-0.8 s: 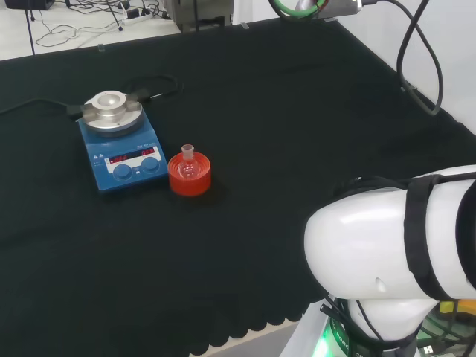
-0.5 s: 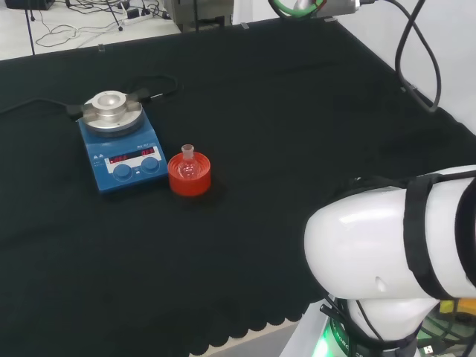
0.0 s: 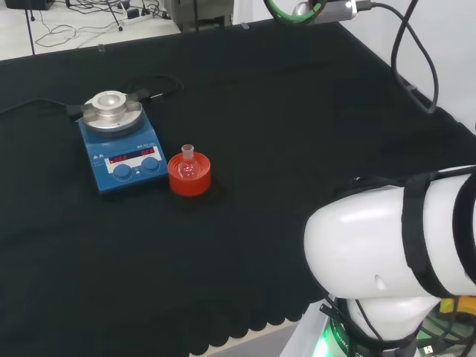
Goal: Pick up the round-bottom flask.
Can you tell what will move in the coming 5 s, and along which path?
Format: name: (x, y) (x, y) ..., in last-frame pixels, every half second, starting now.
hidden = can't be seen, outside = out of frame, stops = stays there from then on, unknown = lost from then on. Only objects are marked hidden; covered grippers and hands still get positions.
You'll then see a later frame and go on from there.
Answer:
robot's hand: outside outside (241, 14) (233, 57) (222, 101) (212, 124) (199, 139) (192, 144) (191, 148) (188, 149) (190, 153)

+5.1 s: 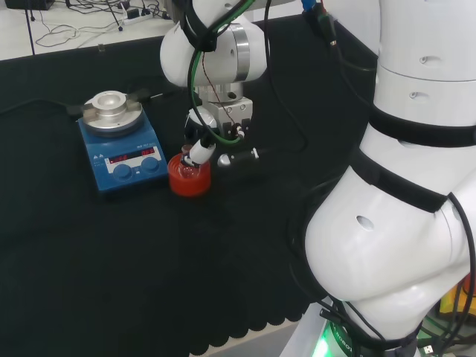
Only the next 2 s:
round-bottom glass flask: (189, 164) (189, 164) (190, 163) (191, 151) (188, 132)
robot's hand: (190, 153) (190, 153) (191, 154) (193, 143) (191, 125)

